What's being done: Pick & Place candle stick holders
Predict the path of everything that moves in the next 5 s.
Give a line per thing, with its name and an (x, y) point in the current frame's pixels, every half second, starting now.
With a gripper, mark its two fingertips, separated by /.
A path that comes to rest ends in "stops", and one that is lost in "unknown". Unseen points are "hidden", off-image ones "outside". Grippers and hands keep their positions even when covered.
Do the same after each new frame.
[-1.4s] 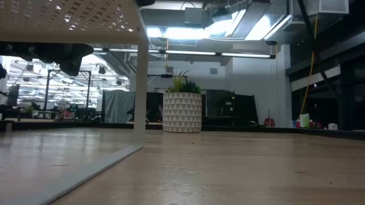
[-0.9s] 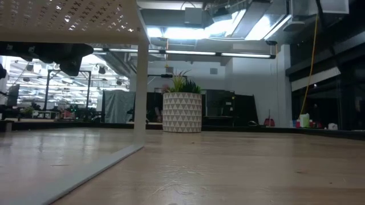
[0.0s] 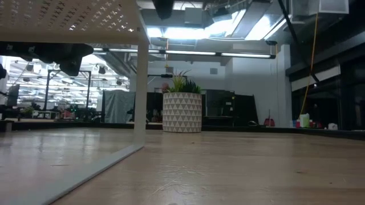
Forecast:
robot's right gripper: outside outside outside (252, 23)/(251, 23) (279, 71)/(277, 71) (279, 51)/(278, 51) (285, 59)/(284, 60) (281, 69)/(280, 69) (283, 70)/(282, 70) (272, 73)/(271, 73) (277, 80)/(277, 80)

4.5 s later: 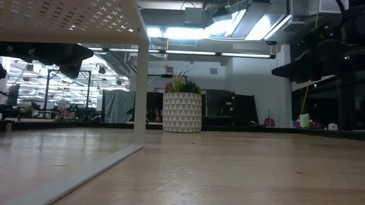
robot's right gripper: (272, 73)/(271, 73) (277, 80)/(277, 80) (280, 67)/(279, 68) (277, 70)/(277, 70) (286, 60)/(285, 61) (283, 70)/(282, 70) (282, 66)/(282, 66) (278, 69)/(277, 70) stops

